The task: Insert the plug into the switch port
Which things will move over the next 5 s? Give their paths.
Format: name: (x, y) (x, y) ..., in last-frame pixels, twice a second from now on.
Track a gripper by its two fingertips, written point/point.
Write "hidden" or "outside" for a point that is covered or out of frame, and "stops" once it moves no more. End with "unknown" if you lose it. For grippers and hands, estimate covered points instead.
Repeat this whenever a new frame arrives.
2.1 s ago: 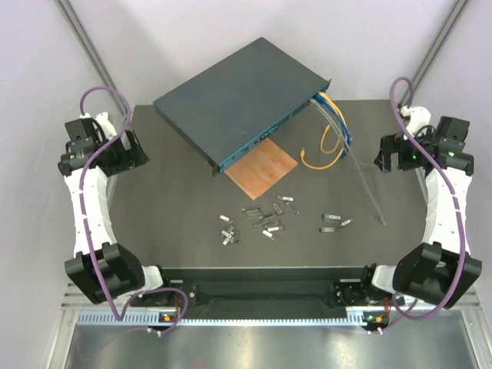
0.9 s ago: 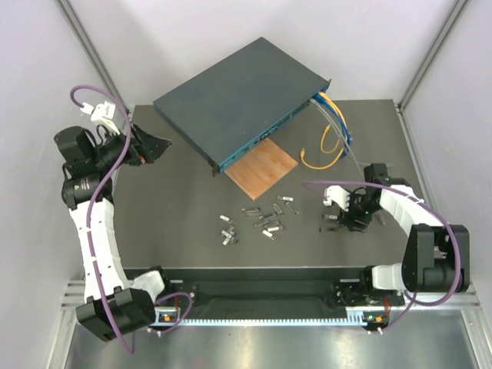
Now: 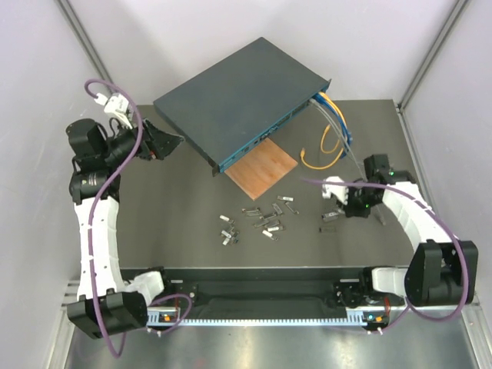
small silver transceiver plug: (341, 211) (317, 183) (294, 187) (284, 191) (281, 182) (278, 164) (277, 156) (278, 152) (281, 153) (283, 157) (279, 150)
robot's left gripper: (167, 136)/(183, 137) (218, 138)/(229, 157) (267, 171)/(272, 186) (279, 180)/(283, 189) (282, 183)/(282, 183) (271, 156)/(271, 156) (275, 151)/(275, 151) (278, 149)/(278, 149) (245, 104)/(255, 99) (150, 119)/(160, 105) (173, 146)/(177, 129)
robot's right gripper: (347, 214)/(347, 214) (320, 188)/(321, 187) (298, 195)/(297, 194) (286, 197)/(286, 196) (285, 199)/(286, 184) (293, 177)/(302, 154) (284, 168)/(291, 150) (283, 156)/(284, 154) (288, 162)/(289, 160) (286, 165)/(288, 163) (282, 160)/(284, 159)

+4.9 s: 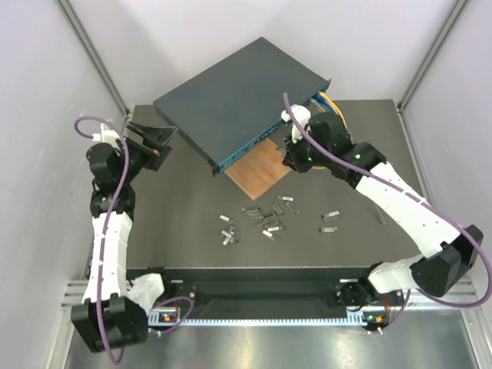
small silver transceiver plug: (281, 151) (271, 146) (270, 143) (269, 143) (269, 142) stops
robot's left gripper: (170, 146)/(175, 128) (188, 143)/(193, 128) (201, 142)/(204, 132) stops
robot's right gripper: (286, 161)/(287, 159) (275, 156)/(276, 155) (272, 153)/(273, 152) (271, 153)/(273, 151) (271, 151)/(273, 150) (270, 152)/(272, 150) (269, 151)/(271, 150) (269, 149)/(270, 148) (268, 149)/(269, 147) stops

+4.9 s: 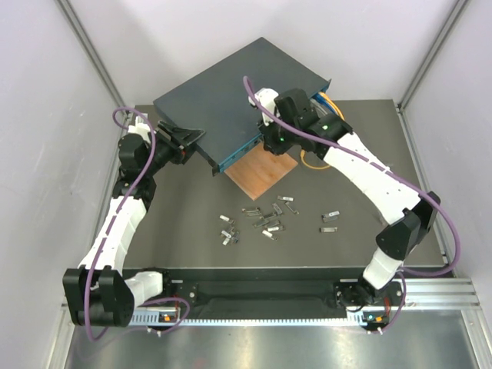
robot's left gripper: (201, 142)/(204, 132) (201, 142)/(204, 132) (201, 142)/(204, 132) (201, 142)/(204, 132) (201, 142)/(204, 132) (201, 142)/(204, 132) (201, 142)/(204, 132) (201, 142)/(204, 131) (201, 142)/(204, 131) (201, 141)/(204, 131) (187, 138)/(191, 121)
robot's right gripper: (266, 146)/(268, 145) (260, 146)/(267, 140) (265, 155)/(278, 143) (279, 154)/(283, 150) (271, 147)/(275, 143) (268, 141)/(271, 140) (266, 139)/(267, 138) (265, 140)/(265, 140) (264, 140)/(264, 140) (265, 140)/(265, 140) (294, 163)/(305, 151)

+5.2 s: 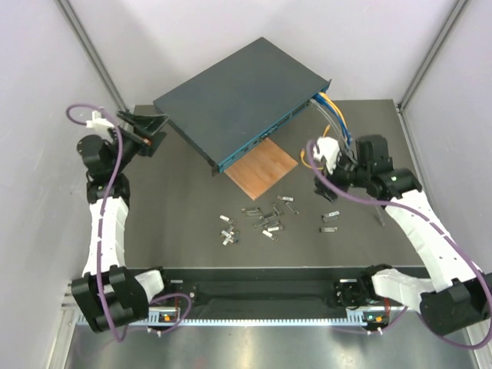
small silver transceiver plug: (328, 230) (328, 230) hidden hidden (325, 196) (327, 157) hidden hidden hidden (299, 168) (298, 198)
robot's left gripper: (165, 131)/(167, 116) (159, 130)/(164, 120) (159, 129)/(164, 119) (155, 121)/(162, 113) (174, 90)/(193, 99) (280, 135)/(298, 157) (300, 152)/(316, 171) (310, 161)/(316, 166) (310, 166)/(310, 166) (298, 190)/(298, 190) (292, 219)/(292, 219)
robot's right gripper: (316, 190)/(327, 171) (334, 228)/(335, 214) (323, 234)/(323, 223) (321, 231)/(321, 230) (319, 177)/(319, 176) (330, 145)/(330, 145) (331, 140)/(332, 140) (322, 145)/(322, 145) (321, 150)/(337, 146) (327, 189)/(340, 156) (311, 215)/(309, 198)

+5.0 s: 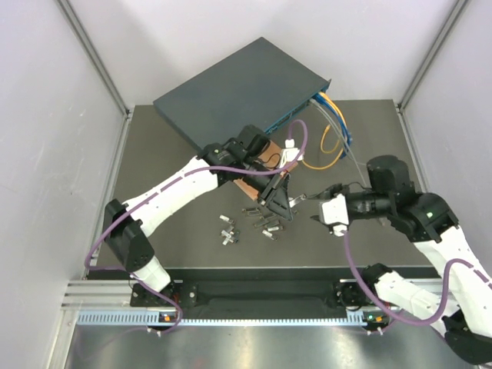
small silver transceiver plug: (298, 200) (296, 201) (296, 204) (299, 204) (299, 203) (292, 198) (286, 175) (280, 155) (278, 150) (275, 145) (274, 142)
robot's left gripper: (292, 219)/(292, 219) (290, 220)/(290, 220) (291, 222)/(291, 222) (293, 222)/(293, 222) (292, 212)/(298, 219) (231, 105)/(243, 109) (162, 128)/(174, 119) (179, 147)/(182, 131) (197, 143)/(200, 132) stops
robot's right gripper: (310, 215)/(307, 199) (306, 210)/(304, 198) (306, 205)/(304, 193) (303, 202)/(302, 195) (303, 201)/(302, 198) (303, 200)/(304, 197) (290, 173)/(291, 170) (288, 164)/(291, 162) (284, 150)/(287, 148) (280, 152)/(283, 150) (279, 149)/(282, 147)

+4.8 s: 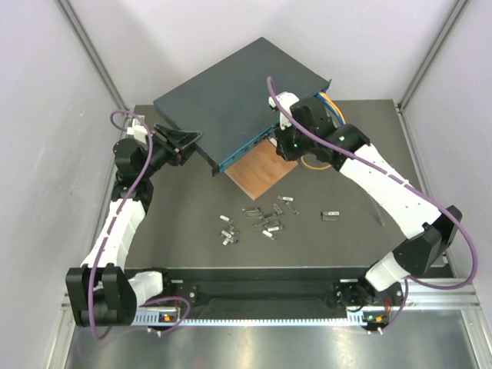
robot's right gripper: (280, 150)/(282, 149) (278, 148)/(280, 146) (276, 149)/(279, 148) (276, 151)/(278, 149) (275, 143)/(278, 141) (276, 152)/(278, 150) (279, 146)/(281, 144) (277, 148)/(279, 146) (276, 148)/(278, 146) (273, 147)/(276, 145) (269, 141)/(271, 139)

